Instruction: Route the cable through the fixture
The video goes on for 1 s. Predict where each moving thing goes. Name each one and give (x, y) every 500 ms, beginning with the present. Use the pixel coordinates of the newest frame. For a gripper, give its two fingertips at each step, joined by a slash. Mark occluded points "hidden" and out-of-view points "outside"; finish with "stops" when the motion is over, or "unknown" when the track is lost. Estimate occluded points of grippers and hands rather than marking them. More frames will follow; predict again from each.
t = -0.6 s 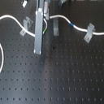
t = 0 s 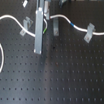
white cable: (48, 17) (49, 18) (50, 19)
robot gripper: (48, 19)/(48, 16) (48, 19)/(48, 16) (49, 21)/(51, 18)

